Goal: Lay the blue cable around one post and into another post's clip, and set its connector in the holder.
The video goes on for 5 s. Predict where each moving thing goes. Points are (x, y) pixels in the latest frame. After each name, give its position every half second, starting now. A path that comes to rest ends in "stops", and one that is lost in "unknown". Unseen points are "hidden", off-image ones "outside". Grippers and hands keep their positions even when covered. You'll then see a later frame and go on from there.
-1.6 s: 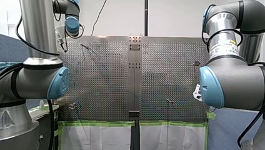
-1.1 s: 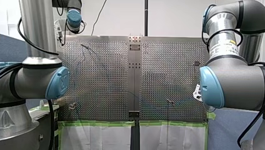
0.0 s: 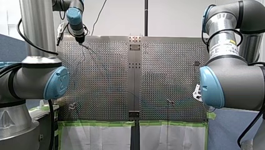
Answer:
robot's left gripper: (82, 41) (84, 39) (80, 38) (77, 36) (79, 36) (87, 39) (97, 57) (104, 67) (116, 75) (132, 74) (148, 73)
robot's right gripper: (204, 96) (204, 96) (204, 96) (203, 96) (203, 96) (201, 97) (199, 100) (197, 101) (196, 100) stops

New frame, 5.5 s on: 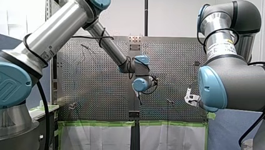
robot's left gripper: (155, 80) (150, 97) (151, 107) (149, 117) (149, 118) (150, 114) (149, 117) (150, 114) (147, 112) (146, 114) (144, 114)

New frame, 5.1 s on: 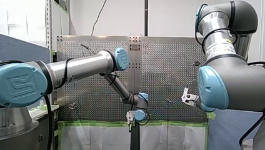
robot's left gripper: (145, 115) (146, 115) (146, 115) (145, 115) (144, 114) (145, 114) (145, 114) (147, 113) (148, 110) (155, 109) (156, 108)
robot's right gripper: (191, 98) (191, 98) (191, 98) (191, 98) (191, 98) (191, 98) (191, 98) (192, 98) (193, 97) (195, 96) (198, 96)

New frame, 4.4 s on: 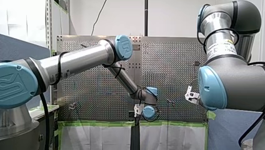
robot's left gripper: (153, 109) (156, 108) (158, 107) (156, 108) (155, 108) (154, 108) (154, 107) (154, 106) (154, 104) (155, 104) (153, 102)
robot's right gripper: (194, 97) (198, 96) (198, 97) (198, 98) (200, 100) (201, 101) (202, 100) (201, 101) (201, 101) (201, 99) (200, 99)

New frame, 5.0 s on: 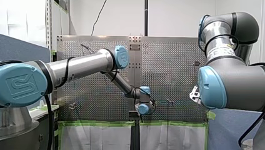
robot's left gripper: (153, 102) (152, 101) (152, 102) (153, 107) (154, 109) (158, 108) (163, 107) (164, 105) stops

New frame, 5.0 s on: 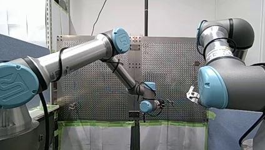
robot's left gripper: (163, 104) (164, 104) (161, 93) (154, 85) (149, 79) (143, 73) (133, 65) (123, 66) (119, 81) (116, 87) (109, 92)
robot's right gripper: (196, 99) (195, 99) (195, 98) (194, 99) (194, 99) (193, 99) (193, 99) (193, 99) (192, 99) (188, 92) (187, 88)

